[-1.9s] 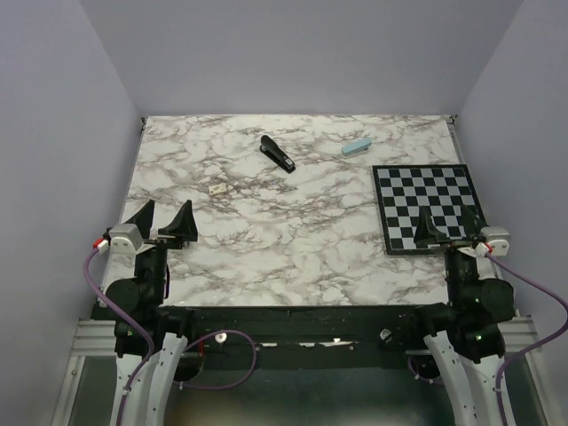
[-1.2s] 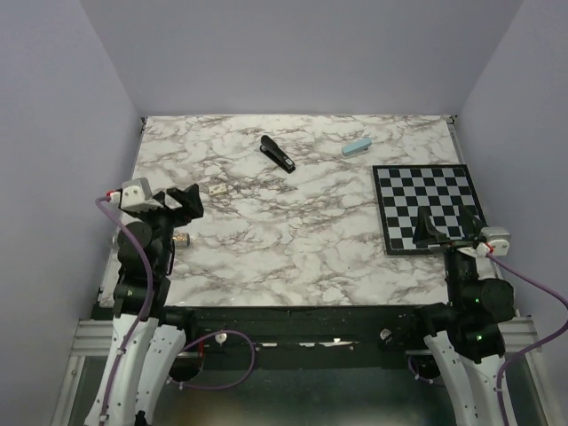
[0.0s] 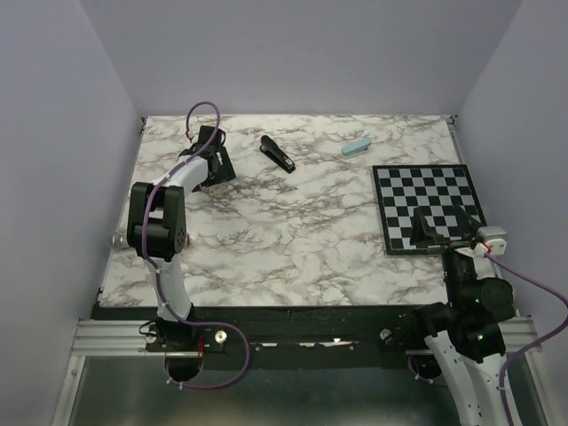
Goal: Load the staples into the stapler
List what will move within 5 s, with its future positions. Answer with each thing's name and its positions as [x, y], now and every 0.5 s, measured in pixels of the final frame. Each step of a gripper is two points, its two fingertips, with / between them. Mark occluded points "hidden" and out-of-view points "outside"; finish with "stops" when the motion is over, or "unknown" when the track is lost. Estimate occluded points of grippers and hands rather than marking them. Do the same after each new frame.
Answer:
small cream staple box: [217, 189] [217, 189] hidden hidden hidden hidden hidden hidden hidden [304, 257] [304, 257]
robot's left gripper: [201, 188]/[226, 180] [203, 192]/[226, 185] [211, 192]/[228, 187] [232, 196]/[248, 195] [259, 216]/[276, 217] [280, 246]/[298, 251] [281, 256]/[306, 260] [279, 257]/[304, 256] [291, 255]/[315, 253] [281, 263]/[302, 257] [273, 263]/[292, 255]
robot's right gripper: [418, 207]/[454, 203] [417, 207]/[454, 203] [417, 207]/[454, 203] [418, 206]/[455, 203] [418, 206]/[455, 203] [415, 208]/[452, 203] [409, 209]/[444, 199] [358, 215]/[380, 211] [345, 237]/[363, 240] [325, 248]/[339, 251] [312, 253]/[321, 255]

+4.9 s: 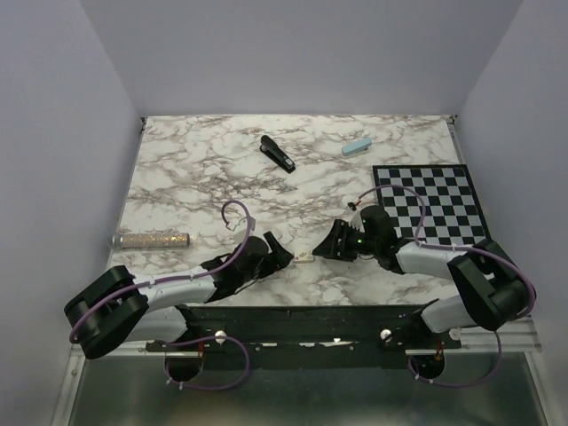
small cream staple box: [304, 257] [304, 257] [304, 257] [304, 257] [304, 257] [304, 257] [304, 257] [303, 259] [302, 261] [304, 260] [323, 247]
robot's left gripper: [273, 263]/[292, 255] [277, 261]/[294, 254] [278, 261]/[295, 254] [279, 262]/[295, 254] [282, 258]/[292, 254] [286, 257]/[293, 255] [286, 257]/[291, 256] [291, 257]/[292, 257] [288, 257]/[288, 257] [282, 259]/[282, 259] [274, 258]/[274, 258]
robot's right gripper: [313, 252]/[323, 255] [308, 252]/[315, 254] [307, 251]/[312, 253] [309, 253]/[309, 253] [310, 254]/[310, 254] [310, 254]/[310, 254] [310, 254]/[310, 254] [310, 255]/[311, 255] [310, 256]/[310, 256] [312, 256]/[312, 256] [325, 249]/[325, 249]

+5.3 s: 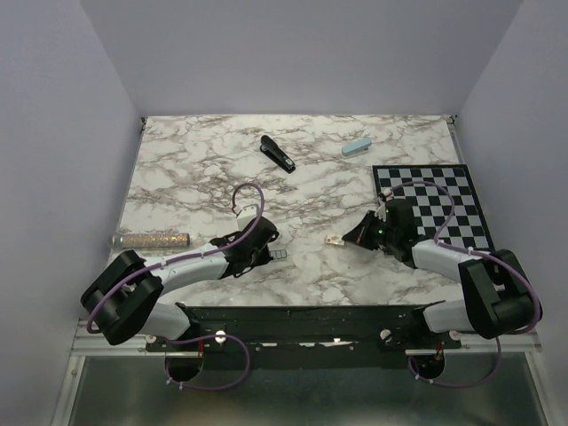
black stapler: [278, 154] [278, 154] [278, 154] [278, 154] [278, 154] [277, 155] [274, 156] [274, 156] [274, 156] [274, 156] [281, 179]
small cream staple box: [335, 240] [351, 234] stops
robot's left gripper: [268, 255]/[268, 255] [261, 254]/[262, 253] [245, 246]/[260, 241] [214, 177]/[245, 169] [183, 176]/[213, 167] [181, 172]/[212, 164] [187, 174]/[216, 165] [219, 180]/[247, 173] [251, 161]/[277, 154] [262, 153]/[284, 147] [268, 161]/[272, 160]
robot's right gripper: [344, 237]/[344, 237] [356, 232]/[362, 236] [353, 209]/[374, 217] [312, 160]/[334, 157] [283, 165]/[303, 155] [280, 168]/[294, 160] [280, 183]/[288, 178] [319, 164]/[343, 163] [341, 188]/[364, 191] [340, 199]/[361, 201] [340, 198]/[362, 199]

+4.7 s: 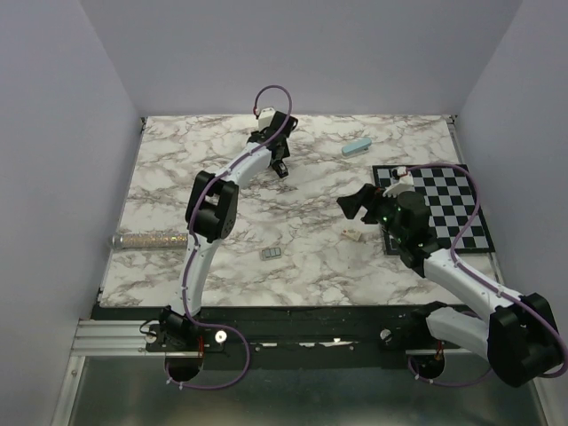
black stapler: [274, 156] [286, 194] [298, 232] [310, 271] [309, 277] [309, 277] [309, 272] [310, 263] [314, 258] [320, 257] [321, 259]
robot's left gripper: [263, 157]/[277, 153] [270, 170]/[275, 169] [306, 215]/[312, 217] [310, 264]/[314, 268] [306, 255]/[326, 272] [318, 246]/[335, 260] [322, 252]/[329, 257] [311, 249]/[318, 254] [319, 235]/[326, 240] [327, 235]/[333, 240] [331, 240]/[337, 246]
robot's right gripper: [340, 198]/[361, 200] [342, 197]/[363, 198] [353, 208]/[376, 206] [363, 225]/[386, 222] [371, 226]/[394, 221] [373, 231]/[396, 224] [372, 231]/[396, 224] [357, 239]/[378, 233] [342, 242]/[355, 237] [337, 241]/[345, 239] [335, 242]/[339, 242]

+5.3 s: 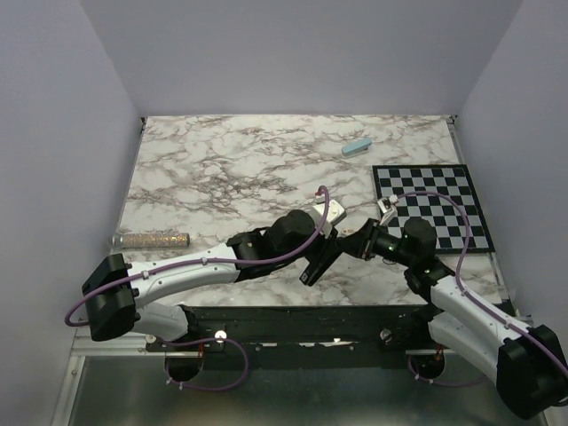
black stapler: [321, 261] [319, 256] [318, 240] [315, 220] [314, 218] [317, 219] [317, 219] [319, 220] [320, 222] stops
robot's left gripper: [332, 241]/[338, 247] [325, 236]/[331, 243] [283, 233]/[289, 238] [256, 244]/[256, 244] [237, 241]/[253, 238] [236, 219]/[256, 222] [291, 226]/[305, 233] [280, 226]/[296, 231] [292, 201]/[314, 222] [323, 204]/[335, 228] [333, 221]/[333, 221]
robot's right gripper: [333, 242]/[336, 242] [332, 239]/[332, 239] [346, 222]/[346, 222] [360, 195]/[360, 195] [363, 191]/[363, 191] [363, 195]/[363, 195] [363, 195]/[363, 195] [363, 196]/[363, 196] [363, 199]/[363, 199] stops

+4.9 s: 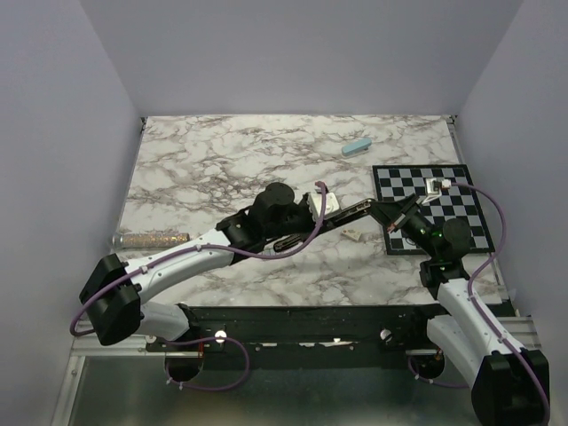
black stapler: [325, 225] [311, 222] [285, 222] [284, 228] [284, 230] [284, 231] [284, 231] [294, 226] [312, 225] [328, 229] [328, 229]
robot's left gripper: [333, 219]/[334, 224] [320, 215]/[321, 218] [296, 224]/[297, 227] [299, 223]/[300, 227] [292, 218]/[297, 237] [239, 147]/[268, 165] [177, 158]/[214, 156] [168, 159]/[206, 154] stops
robot's right gripper: [362, 203]/[362, 203] [360, 212]/[362, 214] [360, 222]/[371, 224] [361, 227]/[375, 227] [358, 223]/[374, 223] [316, 214]/[334, 205] [298, 232]/[312, 215] [303, 232]/[307, 227] [325, 242]/[328, 241] [324, 242]/[340, 240] [321, 179]/[350, 182]

